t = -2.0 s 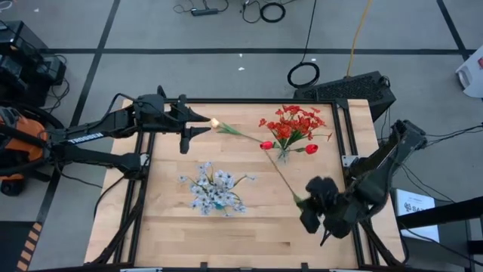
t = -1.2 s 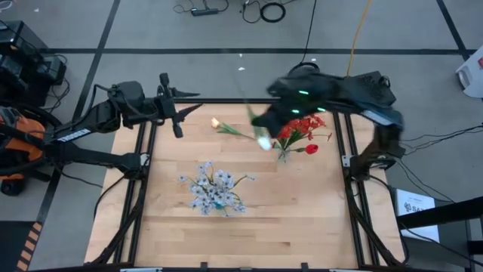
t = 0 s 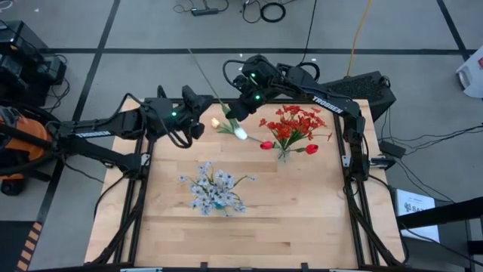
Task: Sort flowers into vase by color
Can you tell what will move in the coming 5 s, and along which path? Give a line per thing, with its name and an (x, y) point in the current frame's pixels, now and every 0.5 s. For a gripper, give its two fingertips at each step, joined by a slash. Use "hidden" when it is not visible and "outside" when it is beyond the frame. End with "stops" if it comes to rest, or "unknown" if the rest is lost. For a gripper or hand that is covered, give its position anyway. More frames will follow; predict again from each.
white tulip: (220, 99) (219, 105) (218, 109) (212, 108) (191, 102) (164, 99) (158, 109) (156, 122) (157, 145) (158, 184) (163, 217)
robot's left gripper: (212, 97)/(211, 102) (220, 102)/(218, 106) (219, 104)/(219, 104) (218, 103)/(218, 103) (189, 97)/(189, 97) (173, 104)/(173, 105) (178, 125)/(178, 125) (171, 130)/(171, 130) (172, 159)/(172, 159) (171, 198)/(171, 198) (178, 224)/(178, 224)
robot's right gripper: (228, 116)/(228, 116) (228, 123)/(228, 123) (228, 124)/(228, 124) (225, 122)/(227, 120) (251, 97)/(255, 93) (296, 126)/(300, 120) (302, 178)/(305, 172) (305, 195)/(309, 190) (304, 200)/(307, 195) (299, 199)/(302, 195) (293, 204)/(297, 200)

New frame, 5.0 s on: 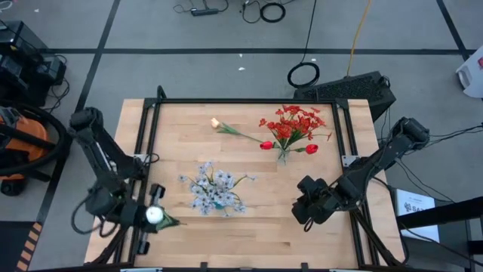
white tulip: (163, 217) (189, 213) (205, 210) (209, 208) (208, 203) (217, 200) (220, 200) (216, 204) (211, 207) (205, 209) (197, 209)
robot's left gripper: (178, 224)/(178, 224) (207, 216)/(207, 216) (217, 207)/(217, 207) (217, 205)/(217, 205) (216, 202)/(216, 202) (221, 200)/(221, 201) (223, 201)/(223, 203) (220, 202)/(221, 206) (219, 198)/(220, 201) (217, 195)/(219, 205) (201, 194)/(205, 205)
robot's right gripper: (293, 204)/(297, 200) (289, 208)/(293, 204) (288, 210)/(291, 205) (288, 210)/(291, 204) (287, 210)/(290, 205) (286, 211)/(289, 206) (285, 211)/(288, 206) (284, 211)/(287, 206) (282, 212)/(285, 207) (282, 212)/(286, 207) (280, 206)/(283, 202)

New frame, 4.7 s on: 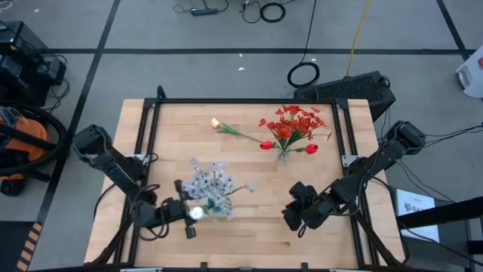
white tulip: (203, 210) (194, 208) (190, 206) (192, 205) (201, 204) (208, 203) stops
teal vase with blue flowers: (213, 190) (212, 192) (212, 193) (214, 194) (221, 195) stops
robot's left gripper: (210, 196)/(213, 207) (201, 193)/(205, 204) (199, 195)/(202, 202) (204, 203)/(205, 203) (213, 200)/(213, 201) (220, 200)/(221, 202) (220, 201)/(221, 211) (202, 196)/(203, 206) (189, 182)/(191, 191) (191, 169)/(194, 175) (198, 146)/(202, 149)
robot's right gripper: (282, 211)/(286, 207) (279, 206)/(282, 202) (279, 206)/(282, 203) (279, 206)/(282, 202) (277, 203)/(280, 199) (276, 202)/(280, 198) (276, 202)/(280, 198) (277, 203)/(280, 199) (286, 199)/(289, 197) (291, 198)/(293, 197) (293, 198)/(294, 197)

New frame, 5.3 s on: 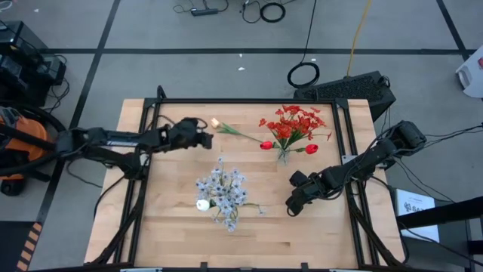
robot's left gripper: (208, 135)/(212, 136) (228, 128)/(233, 127) (233, 128)/(237, 126) (233, 126)/(238, 124) (235, 130)/(241, 126) (240, 139)/(246, 134) (240, 140)/(245, 133) (239, 140)/(244, 133) (237, 143)/(241, 136) (235, 141)/(237, 139) (236, 143)/(237, 142)

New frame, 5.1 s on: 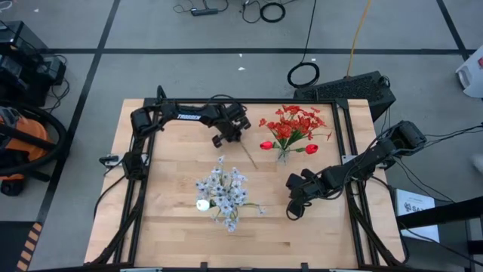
white tulip: (211, 204) (211, 204) (211, 204) (211, 204) (211, 204) (211, 204) (212, 204) (212, 205) (219, 205) (239, 206) (228, 204)
peach tulip: (239, 141) (232, 148) (218, 146) (203, 145) (190, 148) (185, 164) (184, 176) (185, 190) (190, 191) (199, 198) (199, 195)
teal vase with blue flowers: (224, 196) (224, 196) (224, 196) (224, 196) (224, 196) (224, 196) (224, 196) (224, 196) (229, 196) (245, 193) (239, 196)
robot's left gripper: (237, 143)/(237, 142) (233, 148)/(233, 148) (226, 146)/(226, 147) (213, 144)/(213, 144) (195, 153)/(195, 154) (193, 169)/(193, 170) (190, 188)/(190, 188) (200, 195)/(200, 196) (203, 195)/(203, 195) (211, 201)/(211, 201) (213, 197)/(213, 197)
robot's right gripper: (289, 197)/(290, 195) (288, 198)/(289, 196) (287, 198)/(288, 196) (286, 196)/(287, 195) (286, 195)/(287, 194) (286, 195)/(287, 194) (286, 195)/(287, 194) (285, 195)/(287, 194) (286, 195)/(287, 194) (284, 192)/(286, 191) (279, 194)/(280, 193)

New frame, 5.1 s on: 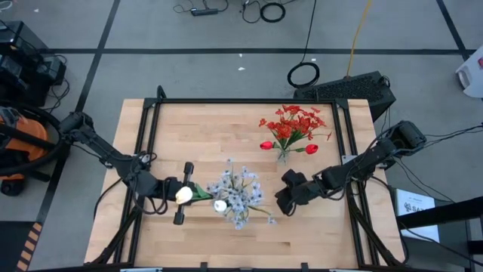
peach tulip: (199, 195) (200, 193) (200, 192) (201, 190) (205, 187) (208, 184) (199, 178) (198, 180) (209, 186) (217, 190) (225, 193)
robot's left gripper: (213, 198)/(213, 198) (213, 198)/(213, 198) (213, 196)/(213, 196) (213, 195)/(213, 195) (216, 189)/(216, 189) (220, 192)/(220, 192) (209, 186)/(209, 186) (210, 188)/(210, 188) (218, 193)/(218, 193) (225, 198)/(225, 198) (233, 201)/(233, 201)
robot's right gripper: (276, 196)/(277, 194) (273, 212)/(273, 211) (267, 215)/(268, 211) (248, 214)/(250, 201) (241, 215)/(242, 200) (236, 211)/(237, 197) stops

